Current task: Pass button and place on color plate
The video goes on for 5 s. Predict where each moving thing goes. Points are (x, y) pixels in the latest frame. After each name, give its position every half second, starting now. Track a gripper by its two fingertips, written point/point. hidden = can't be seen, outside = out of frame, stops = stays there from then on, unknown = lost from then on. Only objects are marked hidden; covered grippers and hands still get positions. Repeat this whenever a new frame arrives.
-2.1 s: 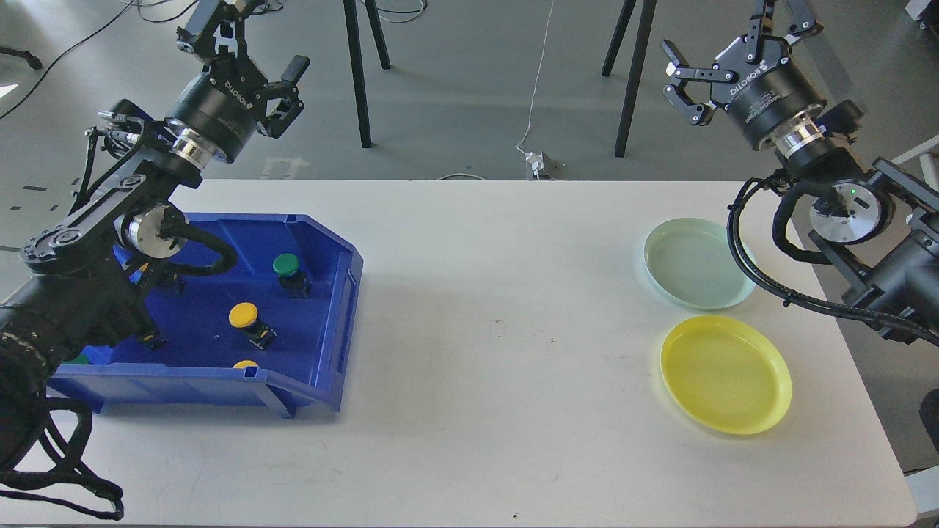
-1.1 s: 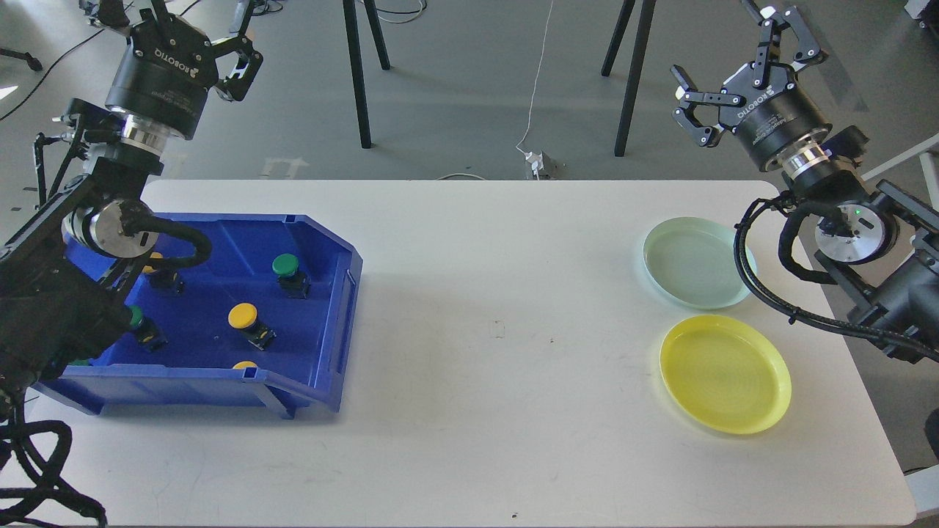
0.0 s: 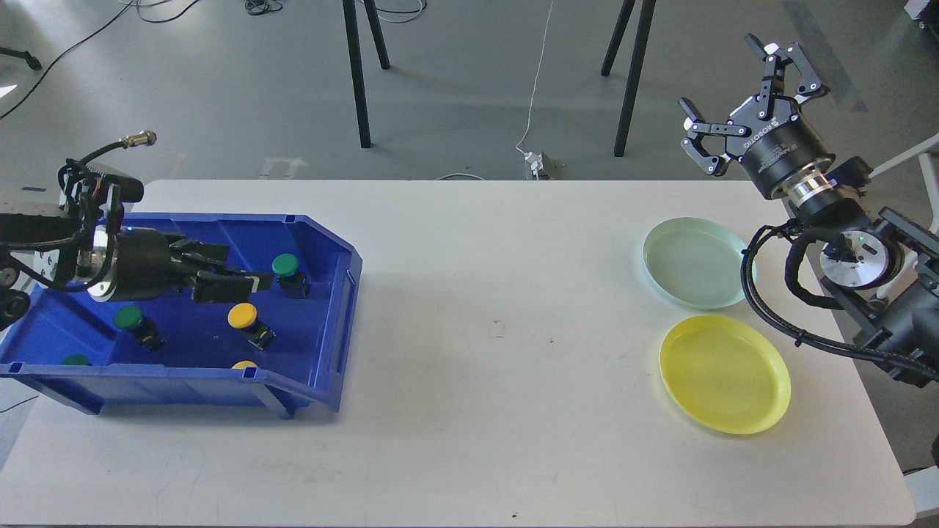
yellow push button: (251, 324) (251, 324) (254, 324) (254, 324) (257, 321) (257, 315) (223, 269) (259, 215) (382, 130) (397, 135) (397, 135)
robot's left gripper: (260, 280)/(217, 257) (264, 297)/(221, 277) (263, 324)/(219, 305) (265, 328)/(225, 313) (261, 317)/(243, 312) (250, 316)/(245, 314) (213, 265)/(208, 264) (246, 191)/(243, 192) (365, 118)/(367, 126) (378, 127)/(380, 135) (378, 127)/(380, 135)
robot's right gripper: (747, 39)/(685, 97) (754, 50)/(693, 107) (755, 56)/(694, 112) (754, 66)/(694, 121) (762, 71)/(702, 125) (766, 71)/(705, 125) (772, 68)/(710, 122) (861, 41)/(779, 86) (689, 95)/(650, 154) (510, 98)/(482, 160) (447, 90)/(425, 153)

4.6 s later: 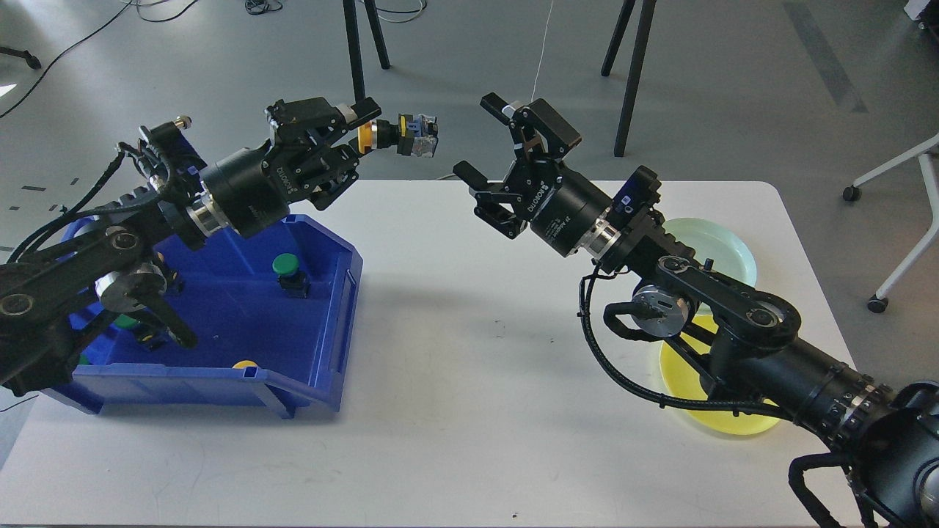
yellow push button: (398, 135) (397, 135) (396, 135) (396, 135) (395, 133) (394, 129) (428, 130) (578, 198) (744, 325) (755, 358) (746, 360)
robot's left gripper: (379, 128)/(380, 135) (379, 127)/(380, 135) (378, 126)/(380, 135) (377, 126)/(378, 135) (377, 126)/(378, 135) (376, 126)/(378, 135) (359, 105)/(374, 162) stops
robot's right gripper: (479, 101)/(454, 163) (449, 88)/(428, 151) (431, 101)/(414, 164) (422, 94)/(405, 155) (414, 101)/(404, 138) (407, 120)/(406, 124) (410, 118)/(410, 118) (605, 159)/(605, 159) (764, 331)/(764, 332) (768, 362)/(770, 379) (755, 357)/(756, 385)

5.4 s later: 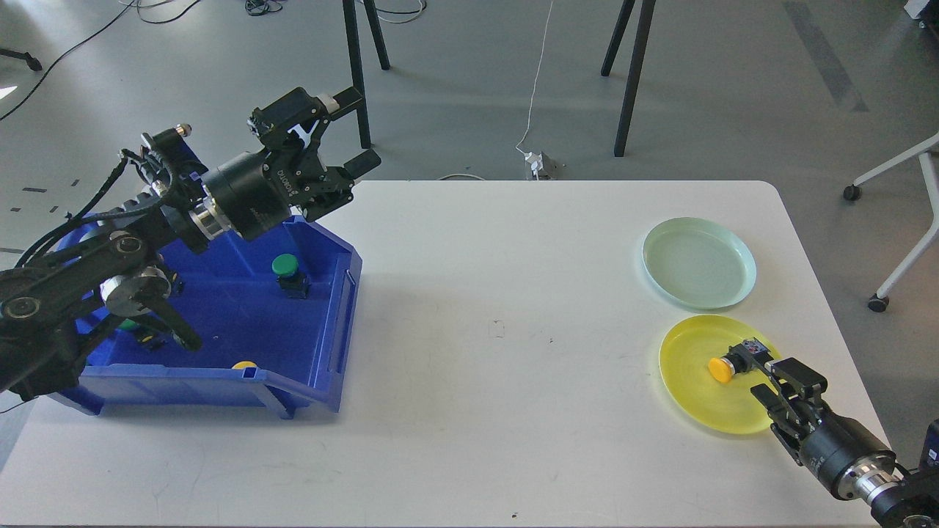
robot's left gripper: (360, 109)/(375, 165) (311, 63)/(338, 126) (208, 156)/(178, 175) (149, 298)/(95, 281) (157, 311)/(103, 300) (158, 324)/(104, 314) (159, 325)/(106, 316) (157, 324)/(102, 316) (162, 327)/(109, 320) (159, 327)/(115, 321) (163, 326)/(137, 323)
robot's right gripper: (756, 356)/(756, 386) (771, 199)/(745, 247) (773, 95)/(733, 152) (767, 123)/(730, 177) (765, 139)/(729, 192) (763, 153)/(728, 205) (761, 161)/(726, 212) (760, 163)/(725, 214) (759, 165)/(724, 216) (758, 172)/(723, 223) (760, 179)/(725, 229)

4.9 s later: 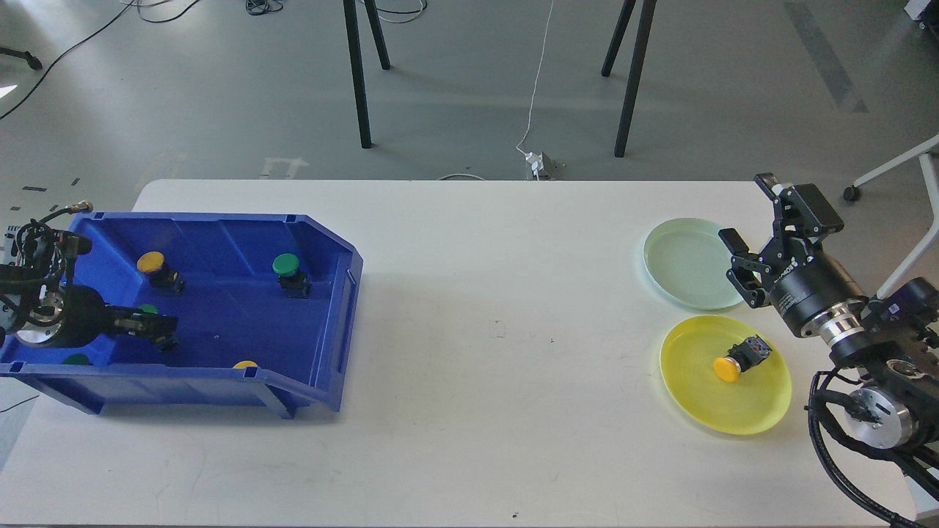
green push button: (157, 327) (164, 325) (183, 266) (283, 181) (389, 179) (452, 191) stops
robot's left gripper: (163, 326)/(133, 323) (156, 324)/(148, 323) (164, 265)/(159, 265) (282, 173)/(280, 177) (437, 188)/(436, 193) (438, 188)/(437, 193) (437, 188)/(436, 192) (437, 187)/(435, 192) (435, 186)/(433, 191) (433, 186)/(431, 192) (431, 178)/(424, 203)
robot's right gripper: (760, 178)/(725, 228) (761, 190)/(726, 239) (763, 189)/(728, 238) (740, 178)/(705, 228) (639, 198)/(604, 253) (544, 185)/(502, 249) (543, 155)/(500, 218) (493, 158)/(455, 221) (480, 158)/(453, 204) (468, 172)/(456, 193) (463, 185)/(459, 192)

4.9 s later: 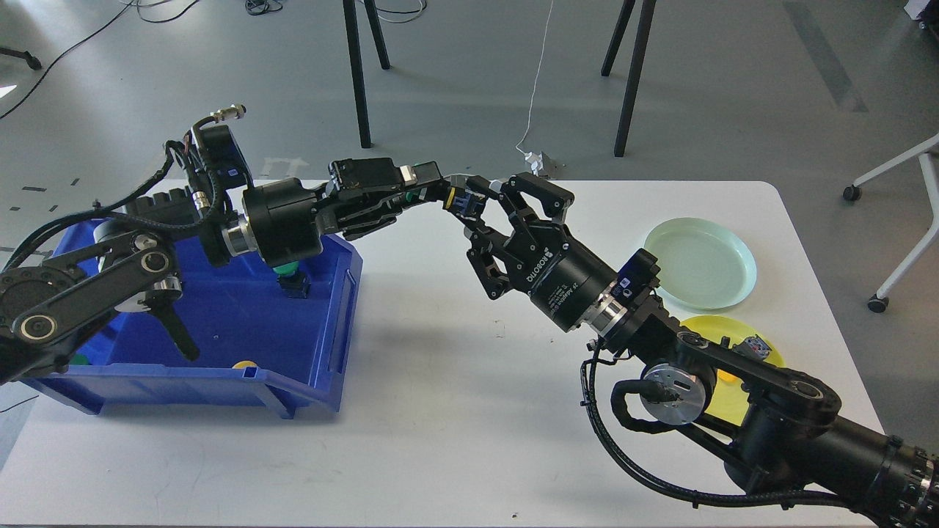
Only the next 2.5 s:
green push button: (446, 192) (471, 192) (702, 191) (702, 226) (702, 261) (707, 280)
robot's left gripper: (432, 181)/(427, 199) (422, 164)/(416, 201) (417, 160)/(412, 198) stops
robot's right gripper: (463, 185)/(459, 192) (485, 187)/(482, 193) (719, 183)/(718, 187) (773, 232)/(777, 235) (718, 239)/(736, 254) (719, 220)/(745, 247)

